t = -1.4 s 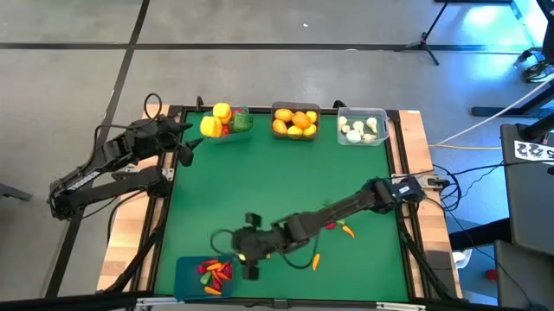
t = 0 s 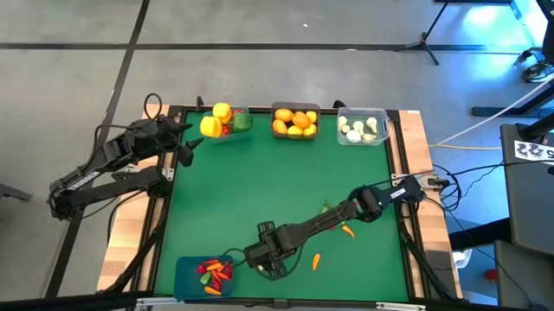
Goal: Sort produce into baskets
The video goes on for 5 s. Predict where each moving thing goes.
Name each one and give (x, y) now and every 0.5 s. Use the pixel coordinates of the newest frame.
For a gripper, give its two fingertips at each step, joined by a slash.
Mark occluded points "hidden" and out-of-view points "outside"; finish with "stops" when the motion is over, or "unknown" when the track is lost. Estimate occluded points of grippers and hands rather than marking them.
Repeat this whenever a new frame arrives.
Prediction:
robot's right gripper: (269, 261)/(266, 245) (270, 259)/(271, 243) (269, 252)/(273, 237) (271, 259)/(276, 243) (274, 260)/(275, 243) (273, 262)/(274, 246) (269, 249)/(273, 234) (274, 254)/(281, 239) (291, 239)/(298, 224) (317, 212)/(327, 203) (283, 244)/(291, 231)

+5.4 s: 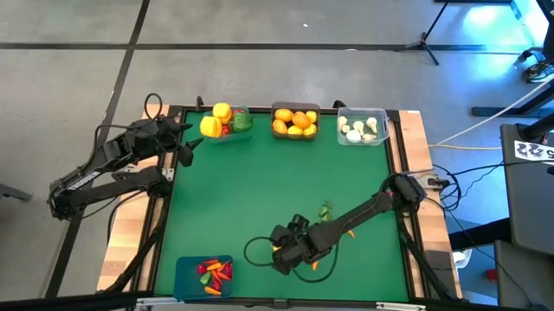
small orange chili pepper: hidden hidden hidden hidden hidden (222, 221) (207, 248) (208, 265) (213, 270) (217, 273) (217, 274)
robot's left gripper: (193, 126)/(203, 139) (195, 126)/(204, 139) (195, 127)/(206, 139) (192, 115)/(201, 127) (162, 101)/(164, 117) (148, 102)/(150, 119) (144, 106)/(144, 123) (144, 107)/(143, 122) (145, 110)/(143, 124) stops
robot's right gripper: (277, 249)/(284, 235) (283, 255)/(290, 241) (281, 254)/(287, 244) (284, 249)/(285, 247) (263, 237)/(263, 236) (222, 222)/(223, 222) (202, 246)/(203, 245) (210, 271)/(210, 269) (210, 273)/(212, 260) (259, 231)/(260, 217) (341, 202)/(346, 189)

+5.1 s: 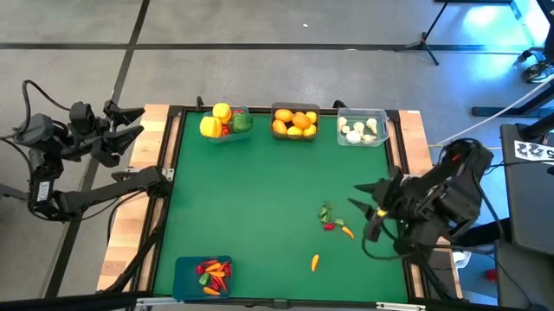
orange chili pepper with green stem: (348, 231) (348, 231) (348, 231) (348, 231) (348, 232) (346, 233) (297, 234) (248, 234) (214, 255) (214, 263) (216, 267)
robot's right gripper: (348, 199)/(354, 188) (359, 213)/(366, 206) (345, 239)/(356, 230) (341, 236)/(353, 221) (342, 233)/(348, 226) (340, 230)/(342, 228) (301, 230)/(302, 229) (245, 231)/(246, 230) (210, 254)/(211, 253) (211, 264)/(212, 262) (211, 271)/(212, 257)

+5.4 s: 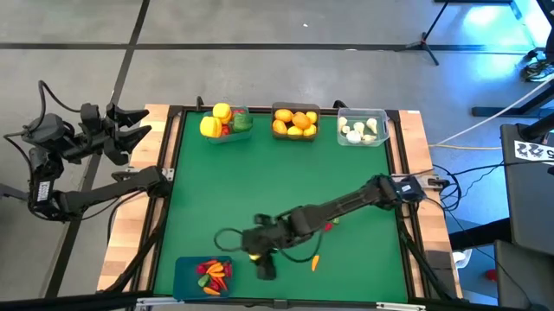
robot's right gripper: (249, 263)/(249, 250) (310, 275)/(305, 263) (321, 270)/(315, 259) (319, 273)/(313, 263) (324, 264)/(319, 253) (311, 253)/(316, 243) (324, 253)/(330, 244) (319, 258)/(326, 250) (332, 247)/(340, 240) (330, 251)/(338, 246) (328, 251)/(336, 246)

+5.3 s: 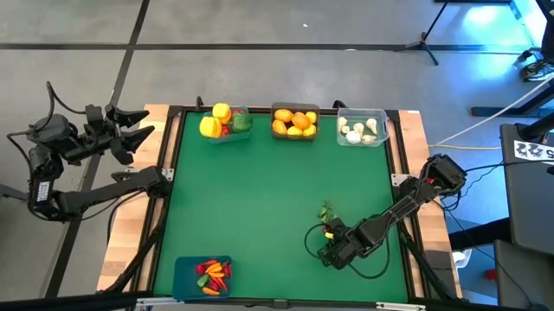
long orange chili pepper: hidden hidden hidden (225, 238) (215, 260) (220, 274) stops
robot's right gripper: (329, 250)/(335, 247) (325, 252)/(326, 252) (270, 234)/(270, 233) (215, 236)/(215, 236) (212, 264)/(212, 263) (215, 272)/(217, 260) (253, 233)/(254, 220) (324, 199)/(331, 188) (337, 216)/(348, 213) stops

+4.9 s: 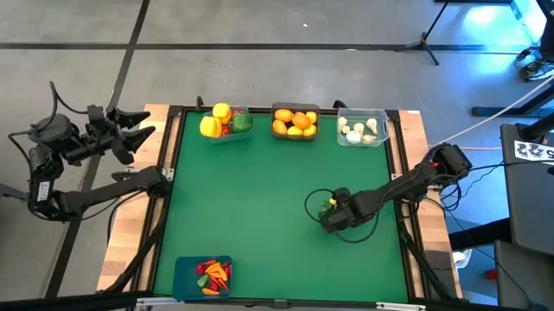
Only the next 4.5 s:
small green pepper: hidden hidden hidden hidden (249, 229) (219, 251) (214, 261) stops
robot's right gripper: (333, 217)/(344, 214) (335, 219)/(344, 217) (335, 221)/(338, 220) (304, 220)/(307, 219) (249, 231)/(250, 228) (210, 252)/(211, 248) (214, 268)/(214, 261) (221, 258)/(222, 248) (295, 216)/(296, 205) (331, 206)/(338, 200)

